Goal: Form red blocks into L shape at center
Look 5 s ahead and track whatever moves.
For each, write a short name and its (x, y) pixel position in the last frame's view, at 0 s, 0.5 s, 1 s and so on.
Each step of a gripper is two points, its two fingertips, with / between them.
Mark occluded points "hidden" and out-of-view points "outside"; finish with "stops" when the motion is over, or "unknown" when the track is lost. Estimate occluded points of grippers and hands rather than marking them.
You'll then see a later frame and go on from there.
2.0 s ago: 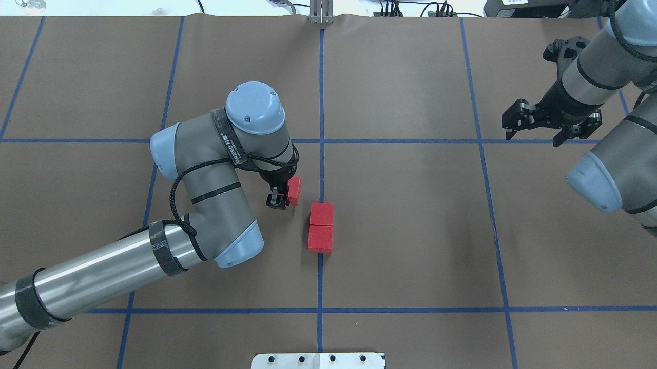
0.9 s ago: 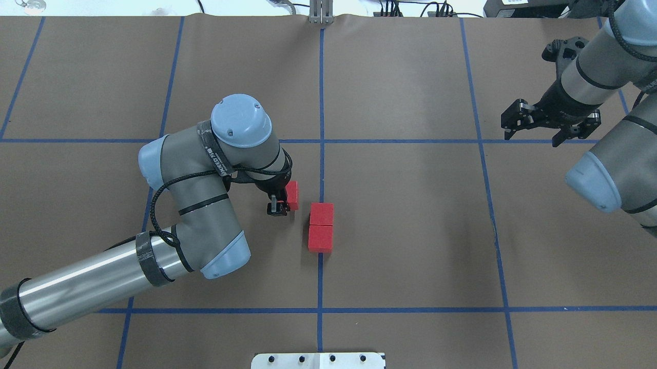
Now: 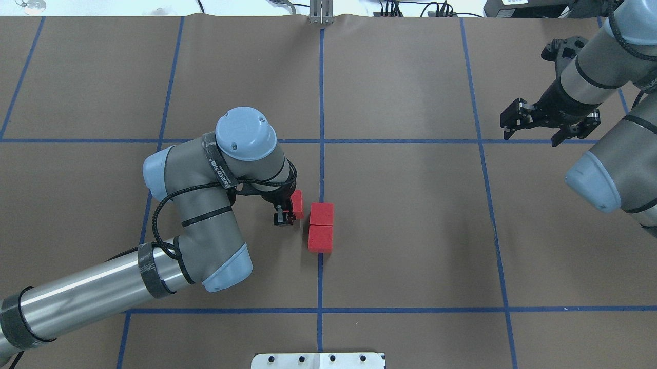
red cube: (292, 204) (294, 209) (297, 215) (298, 216) stops
robot's left gripper: (291, 218)/(291, 197) (295, 223)/(295, 202) (297, 228)/(298, 207) (298, 230)/(299, 209) (300, 230)/(300, 208) (299, 230)/(299, 208) (299, 230)/(299, 208) (300, 231)/(300, 209) (300, 231)/(301, 209) (300, 237)/(301, 200) (303, 233)/(304, 195)

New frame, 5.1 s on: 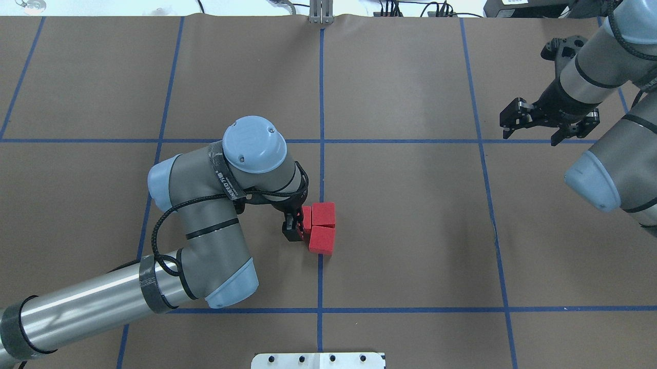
robot's left gripper: (301, 231)/(303, 193) (255, 237)/(266, 196) (149, 217)/(183, 183) (21, 163)/(69, 150) outside outside outside outside outside outside outside
robot's right gripper: (506, 136)/(551, 142) (508, 134)/(553, 140) (531, 121)/(576, 126) (585, 112)/(630, 116) outside outside outside outside outside stops

